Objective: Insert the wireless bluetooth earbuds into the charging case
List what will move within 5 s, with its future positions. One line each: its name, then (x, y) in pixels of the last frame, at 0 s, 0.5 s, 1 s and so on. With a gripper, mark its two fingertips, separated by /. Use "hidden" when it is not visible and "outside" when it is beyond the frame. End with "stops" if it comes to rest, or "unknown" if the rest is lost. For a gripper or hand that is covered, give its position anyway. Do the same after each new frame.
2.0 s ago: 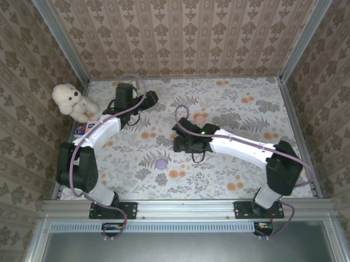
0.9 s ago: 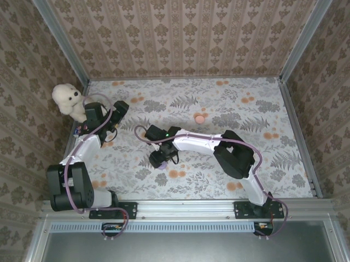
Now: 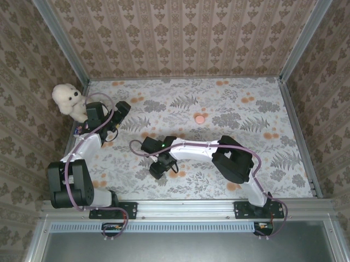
robot's left gripper: (119, 120)/(128, 107) (120, 119)/(129, 106) (117, 118)/(125, 105) (117, 117)/(122, 102) (133, 108)/(140, 95) (160, 109)/(173, 99) (165, 110)/(178, 101) stops
robot's right gripper: (158, 174)/(166, 165) (157, 172)/(165, 163) (159, 172)/(165, 163) (161, 169)/(167, 162) (194, 143)/(203, 142) (211, 144)/(219, 147) (210, 148)/(219, 152) (207, 150)/(219, 152) (206, 150)/(219, 150) stops

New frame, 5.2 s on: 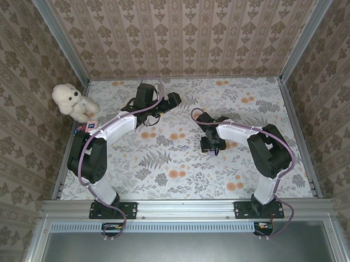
purple charging case: (212, 151) (213, 146) (214, 141) (214, 132) (213, 123) (213, 121) (213, 121) (213, 120) (213, 120) (206, 117) (198, 115)
robot's left gripper: (167, 109)/(180, 101) (167, 109)/(180, 101) (169, 109)/(181, 104) (185, 116)/(195, 116) (195, 121)/(203, 121) (203, 121)/(210, 122) (207, 121)/(212, 122) (208, 120)/(213, 120) (210, 119)/(213, 119) (205, 121)/(207, 121) (193, 113)/(194, 113)
robot's right gripper: (206, 150)/(218, 149) (207, 151)/(216, 150) (211, 139)/(219, 141) (215, 121)/(220, 128) (213, 117)/(217, 124) (212, 115)/(215, 123) (211, 114)/(215, 122) (211, 114)/(215, 122) (211, 114)/(215, 122) (216, 106)/(221, 117) (210, 109)/(218, 114)

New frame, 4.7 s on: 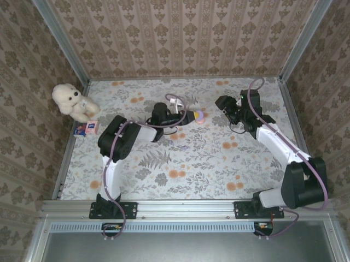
purple charging case: (199, 115) (197, 115) (196, 114) (201, 118) (200, 117) (200, 117) (200, 117) (200, 116) (200, 116) (199, 114) (190, 116)
robot's left gripper: (197, 116)/(198, 116) (195, 115)/(195, 115) (195, 115)/(195, 115) (198, 119)/(199, 119) (197, 118)/(197, 118) (197, 118)/(197, 118) (198, 118)/(198, 118) (198, 117)/(198, 118) (199, 118)/(200, 118) (186, 108)/(191, 111) (176, 121)/(182, 126)
robot's right gripper: (217, 102)/(224, 111) (203, 114)/(211, 117) (199, 117)/(208, 120) (206, 114)/(213, 119) (207, 117)/(214, 120) (205, 118)/(210, 120) (203, 119)/(208, 121) (202, 117)/(205, 119) (203, 118)/(203, 118) (204, 115)/(204, 115) (194, 116)/(195, 116)

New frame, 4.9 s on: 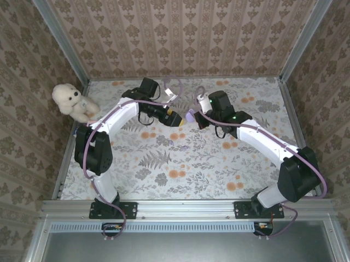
purple charging case: (190, 116) (189, 119) (187, 122) (186, 124) (186, 124) (184, 123) (180, 117) (175, 111) (169, 106) (164, 99) (160, 93)
robot's left gripper: (177, 119)/(183, 124) (176, 125)/(182, 129) (181, 126)/(185, 130) (182, 127)/(185, 130) (183, 127)/(185, 129) (183, 128)/(184, 129) (179, 118)/(180, 119) (174, 121)/(175, 124) (167, 107)/(169, 109) (163, 98)/(166, 100) (160, 97)/(163, 99)
robot's right gripper: (196, 115)/(196, 115) (193, 120)/(193, 119) (190, 122)/(190, 122) (190, 122)/(190, 122) (190, 122)/(190, 122) (192, 122)/(199, 118) (205, 120)/(215, 117) (206, 120)/(217, 120) (204, 122)/(214, 124) (189, 136)/(199, 137) (185, 141)/(195, 140)

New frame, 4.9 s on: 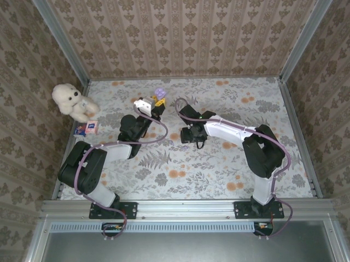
robot's right gripper: (185, 140)/(196, 139) (181, 145)/(191, 143) (183, 147)/(193, 145) (183, 146)/(194, 143) (183, 144)/(192, 143) (184, 148)/(190, 147) (185, 148)/(189, 147) (187, 149)/(190, 148) stops

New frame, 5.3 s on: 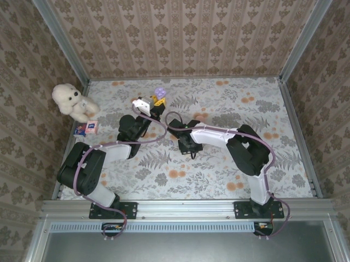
purple charging case: (160, 93) (162, 94) (170, 99) (173, 97) stops
robot's left gripper: (160, 97)/(163, 98) (163, 98)/(165, 100) (170, 102)/(172, 104) (173, 100)/(176, 103) stops
robot's right gripper: (190, 150)/(193, 150) (191, 135)/(194, 135) (198, 101)/(202, 101) (187, 86)/(190, 86) (176, 91)/(179, 91) (176, 93)/(179, 92) (178, 90)/(181, 90) (179, 89)/(182, 88) (177, 91)/(179, 91) stops

